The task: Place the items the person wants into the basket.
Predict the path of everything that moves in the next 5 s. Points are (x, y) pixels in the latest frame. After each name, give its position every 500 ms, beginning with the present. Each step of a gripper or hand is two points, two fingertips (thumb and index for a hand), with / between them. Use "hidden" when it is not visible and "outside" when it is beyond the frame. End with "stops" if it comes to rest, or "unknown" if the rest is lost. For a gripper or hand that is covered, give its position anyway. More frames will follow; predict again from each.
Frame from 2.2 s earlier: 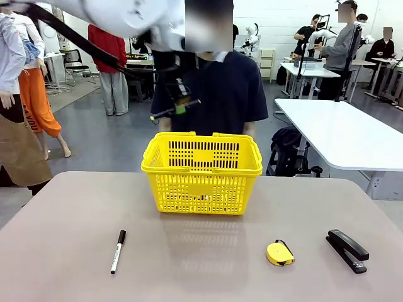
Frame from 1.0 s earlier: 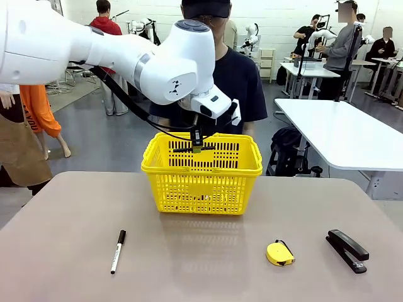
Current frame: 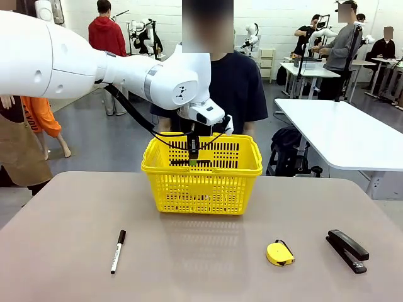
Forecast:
black pen: (190, 162) (190, 208) stops
robot's left gripper: (193, 166)/(193, 159) (194, 169)/(193, 155) (196, 167)/(195, 151) (196, 155)/(197, 135) (163, 126)/(160, 103) outside (6, 123)/(3, 103) (26, 106)/(30, 92) (18, 111)/(24, 97) (14, 113)/(23, 94) (15, 115)/(23, 96)

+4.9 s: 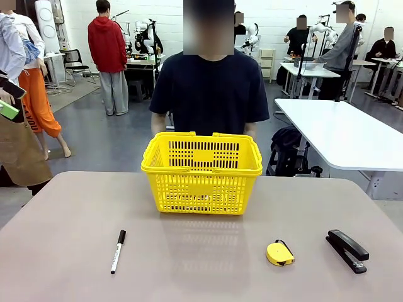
hand on the left: outside (145, 151)/(138, 156) (123, 168)/(113, 177) (128, 192)/(120, 212) (128, 192)/(121, 213) (130, 190)/(123, 211) (133, 186)/(125, 207) (136, 182)/(128, 203) (137, 181)/(128, 200) stops
robot's left gripper: (15, 115)/(23, 96) (13, 115)/(22, 97) outside outside outside outside/(20, 114) (0, 125)/(23, 114) (11, 126)/(31, 116) (3, 125)/(24, 115) outside/(21, 114) (55, 150)/(54, 131)

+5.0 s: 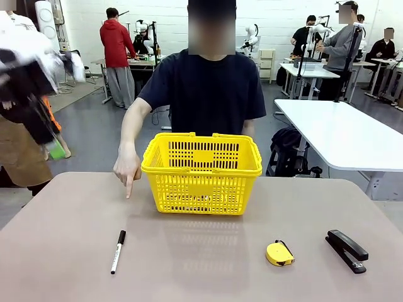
robot's left gripper: (55, 150)/(54, 131) (78, 196)/(64, 179) (78, 196)/(64, 179) (89, 208)/(67, 194) (131, 248)/(97, 244) (133, 258)/(102, 247) (126, 256)/(95, 248) (126, 261)/(94, 256) (113, 265)/(108, 264) (116, 264)/(104, 262) (112, 263)/(109, 263)

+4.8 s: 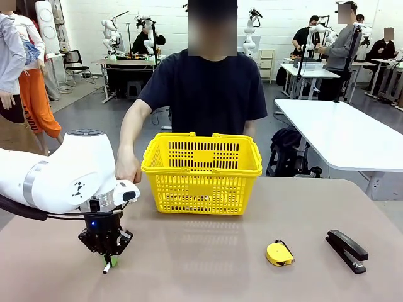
white marker with black cap: (115, 252) (113, 254) (89, 228) (66, 201) (79, 172) (149, 138) (200, 125) (210, 133) (210, 141) (212, 158) (208, 193)
robot's left gripper: (112, 263)/(109, 263) (108, 266)/(104, 265) (59, 228)/(55, 225) (33, 193)/(30, 191) (36, 194)/(33, 192) (143, 116)/(141, 114) (192, 130)/(192, 127) (197, 135)/(197, 132) (196, 150)/(196, 148) (200, 163)/(200, 161) (200, 167)/(201, 152)

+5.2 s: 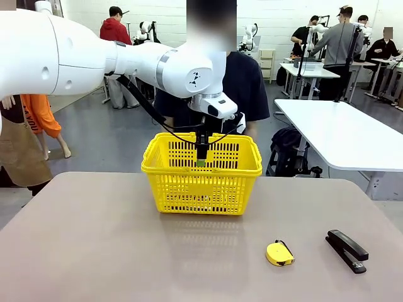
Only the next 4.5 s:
robot's left gripper: (201, 165)/(201, 156) (197, 156)/(197, 140) (139, 136)/(136, 115) (85, 181)/(80, 156) (86, 178)/(80, 153) (84, 174)/(79, 151) outside outside outside outside

